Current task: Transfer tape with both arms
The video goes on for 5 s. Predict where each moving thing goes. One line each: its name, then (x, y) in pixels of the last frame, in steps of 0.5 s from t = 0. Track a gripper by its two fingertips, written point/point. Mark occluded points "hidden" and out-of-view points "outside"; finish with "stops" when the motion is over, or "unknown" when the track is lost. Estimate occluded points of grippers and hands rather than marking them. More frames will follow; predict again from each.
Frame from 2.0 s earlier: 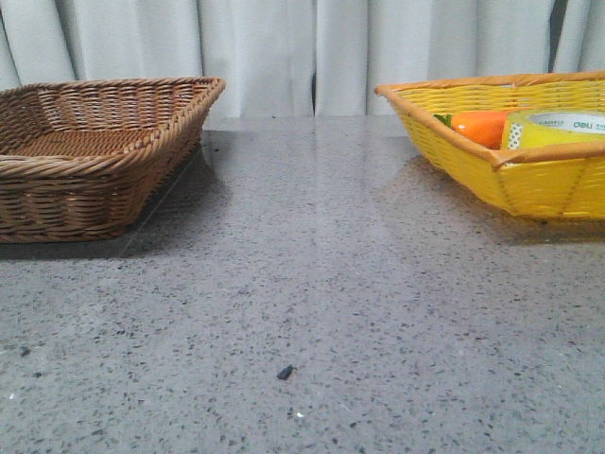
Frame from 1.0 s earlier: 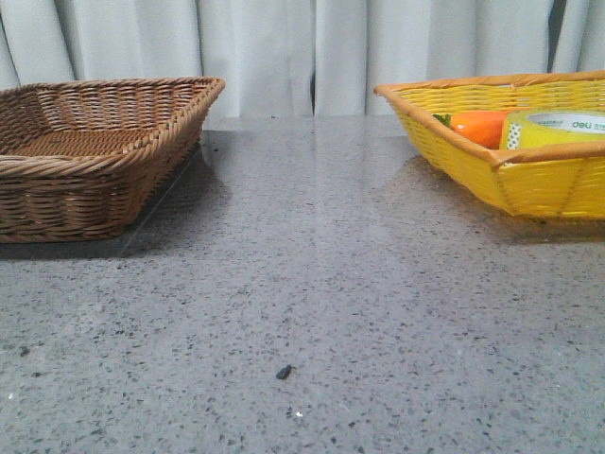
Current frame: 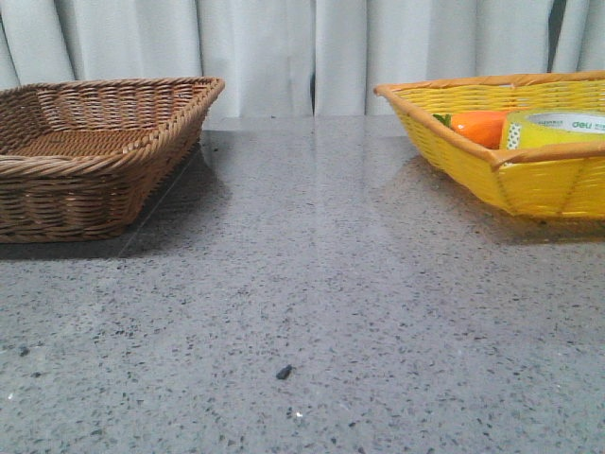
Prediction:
yellow tape roll: (564, 149) (564, 149) (564, 149) (564, 149) (564, 149) (564, 149) (545, 49) hidden (322, 138) (315, 162) (315, 162)
right gripper: outside outside outside outside outside (507, 124)/(575, 126) outside outside (260, 130)/(287, 116) outside outside

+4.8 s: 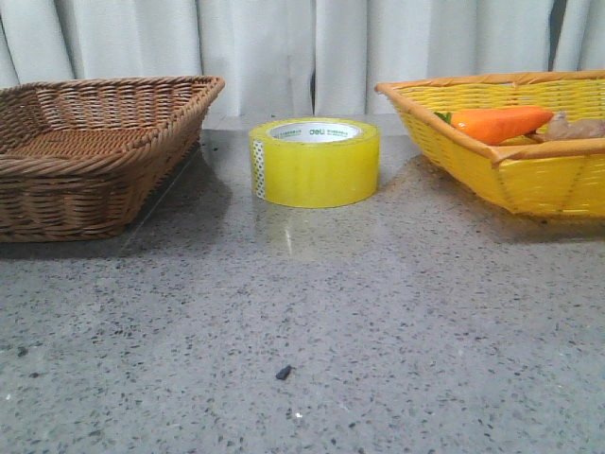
yellow tape roll: (315, 162) (315, 162) (314, 150) (314, 137) hidden (56, 121) (52, 131) (44, 147) stops
left gripper: outside (269, 77)/(318, 71) (264, 97)/(303, 93) (259, 118)/(289, 114) outside (4, 117)/(26, 113) outside outside outside outside outside

